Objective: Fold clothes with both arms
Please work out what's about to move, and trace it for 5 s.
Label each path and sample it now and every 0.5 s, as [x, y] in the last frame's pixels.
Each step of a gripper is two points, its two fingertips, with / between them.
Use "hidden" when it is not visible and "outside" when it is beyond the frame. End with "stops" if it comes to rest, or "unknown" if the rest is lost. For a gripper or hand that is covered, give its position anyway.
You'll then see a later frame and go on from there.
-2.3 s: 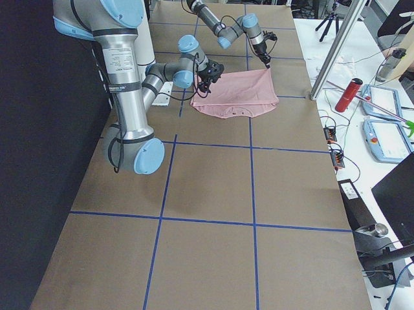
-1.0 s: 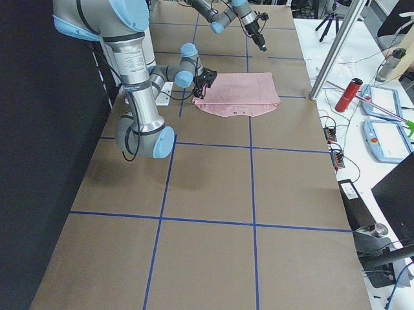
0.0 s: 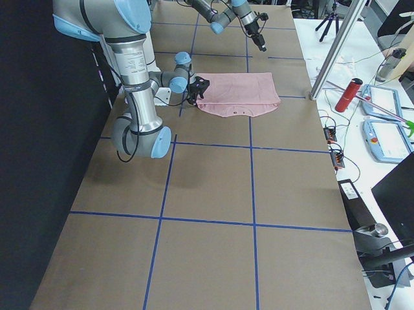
robot's left gripper: [262, 51]/[265, 52] [262, 51]/[265, 52] [262, 51]/[265, 51] [261, 49]/[264, 50] [236, 58]/[240, 58] [205, 71]/[209, 73] [199, 73]/[203, 76] [196, 74]/[200, 77] [196, 74]/[200, 77] [198, 75]/[198, 75] [196, 70]/[197, 70]
robot's right gripper: [202, 99]/[197, 106] [202, 102]/[197, 109] [200, 105]/[199, 106] [201, 103]/[200, 103] [202, 99]/[201, 99] [201, 98]/[201, 98] stops

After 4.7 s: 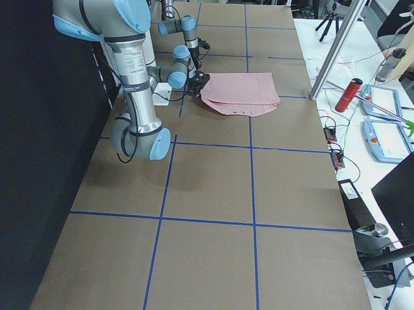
robot's left gripper: [198, 75]/[198, 75] [195, 64]/[195, 64] [213, 57]/[213, 57] [235, 57]/[235, 57] [246, 60]/[246, 61] [250, 63]/[250, 64] [266, 62]/[269, 64] [264, 51]/[267, 55] [262, 19]/[260, 24] outside outside
robot's right gripper: [200, 97]/[200, 97] [198, 90]/[198, 91] [216, 84]/[216, 84] [241, 86]/[241, 86] [252, 87]/[252, 87] [259, 92]/[259, 92] [281, 94]/[277, 101] [291, 106]/[287, 119] [297, 138]/[298, 155] [258, 170]/[262, 190] [243, 181]/[246, 202]

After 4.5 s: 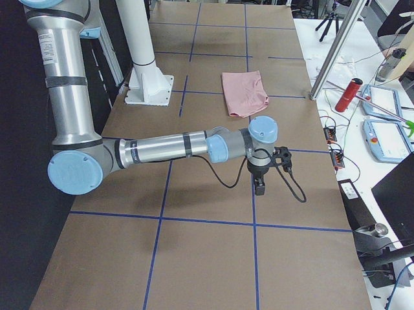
robot's right gripper: [256, 171]/[259, 191] [243, 182]/[245, 203] [241, 185]/[242, 206] [236, 190]/[237, 211] stops

